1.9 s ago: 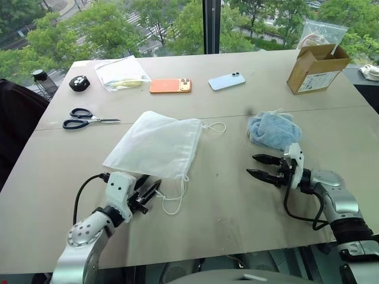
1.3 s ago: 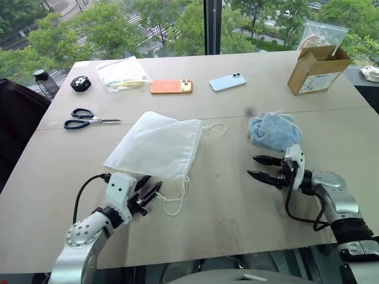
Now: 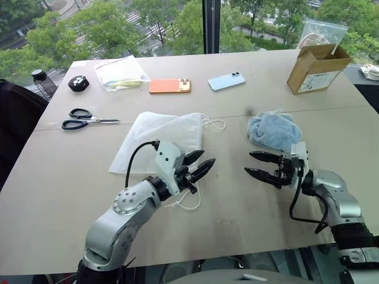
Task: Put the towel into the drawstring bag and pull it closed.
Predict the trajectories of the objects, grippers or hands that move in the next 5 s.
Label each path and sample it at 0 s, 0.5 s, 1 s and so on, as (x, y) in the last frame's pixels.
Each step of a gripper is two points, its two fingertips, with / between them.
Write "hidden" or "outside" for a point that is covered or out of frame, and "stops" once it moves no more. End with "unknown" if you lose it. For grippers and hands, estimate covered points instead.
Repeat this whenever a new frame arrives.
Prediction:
white drawstring bag: (162, 143) (164, 142) (165, 142) (158, 136) (151, 134) (148, 134) (148, 134) (148, 133) (150, 128) (154, 126) (158, 127)
blue towel: (274, 131) (277, 132) (278, 132) (278, 132) (278, 132) (278, 132) (278, 132) (278, 132) (277, 132) (277, 133) (281, 135)
left gripper: (216, 159)/(205, 151) (213, 150)/(196, 145) (212, 148)/(192, 142) (188, 147)/(184, 145) (180, 145)/(177, 143) (180, 146)/(166, 136) (173, 148)/(152, 135) (164, 142)/(156, 138) (157, 130)/(154, 130) (159, 128)/(156, 127) (162, 127)/(159, 126)
right gripper: (244, 168)/(249, 153) (248, 168)/(253, 154) (248, 166)/(253, 149) (246, 164)/(252, 147) (246, 163)/(252, 146) (246, 163)/(252, 147) (246, 164)/(252, 147) (246, 164)/(252, 147) (251, 141)/(265, 122) (261, 132)/(274, 117) (270, 134)/(277, 124)

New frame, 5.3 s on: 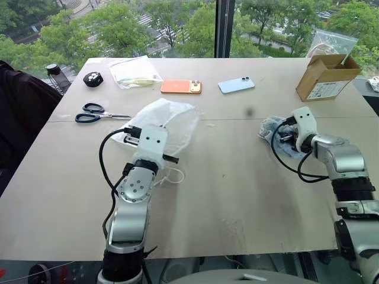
white drawstring bag: (161, 127) (169, 127) (174, 131) (180, 135) (177, 131) (175, 126) (174, 120) (182, 113) (188, 121) (192, 136) (190, 138)
blue towel: (283, 137) (264, 138) (241, 140) (217, 141) (213, 138) (211, 134) (208, 131) (208, 126) (212, 133) (220, 145) (219, 147)
left gripper: (163, 127)/(161, 125) (175, 127)/(173, 126) (188, 131)/(186, 129) (201, 135)/(199, 133) (208, 133)/(205, 131) (211, 131)/(209, 129) (215, 130)/(213, 128) (220, 133)/(218, 132) (222, 131)/(220, 129) (220, 126)/(218, 124) (220, 131)/(218, 130)
right gripper: (276, 135)/(278, 128) (258, 134)/(259, 129) (234, 132)/(235, 129) (211, 131)/(210, 129) (210, 128)/(210, 125) (207, 130)/(209, 126) (204, 133)/(207, 127) (209, 132)/(212, 128) (209, 140)/(212, 129) (216, 154)/(222, 135) (220, 153)/(227, 140)

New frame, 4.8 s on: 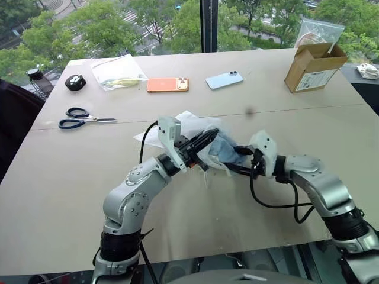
white drawstring bag: (188, 137) (193, 140) (197, 141) (195, 143) (198, 144) (198, 144) (196, 147) (194, 150) (194, 150) (194, 150) (191, 128)
blue towel: (221, 147) (215, 147) (213, 147) (213, 147) (214, 147) (213, 147) (211, 149) (210, 151) (210, 151) (210, 151) (203, 133)
left gripper: (219, 130)/(217, 128) (221, 133)/(220, 131) (225, 134)/(223, 132) (221, 131)/(220, 129) (219, 130)/(217, 128) (216, 132)/(214, 130) (201, 149)/(197, 143) (185, 167)/(180, 156) (208, 202)/(204, 188) (205, 196)/(202, 193) (160, 135)/(158, 134)
right gripper: (224, 164)/(233, 149) (215, 135)/(217, 128) (212, 141)/(214, 133) (220, 146)/(227, 134) (243, 159)/(250, 147) (246, 156)/(250, 140) (248, 140)/(251, 131) (249, 124)/(251, 121) (246, 124)/(248, 122) (246, 124)/(248, 122) (257, 107)/(259, 105)

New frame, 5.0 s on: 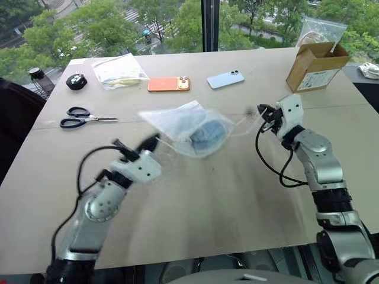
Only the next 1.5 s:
white drawstring bag: (191, 128) (195, 92) (200, 101) (192, 111)
blue towel: (203, 133) (201, 91) (203, 101) (195, 112)
left gripper: (160, 135)/(158, 134) (70, 76)/(65, 73) (39, 89)/(33, 88) (50, 105)/(45, 103)
right gripper: (257, 107)/(259, 105) (294, 85)/(296, 83) (318, 92)/(320, 91) (298, 102)/(300, 100)

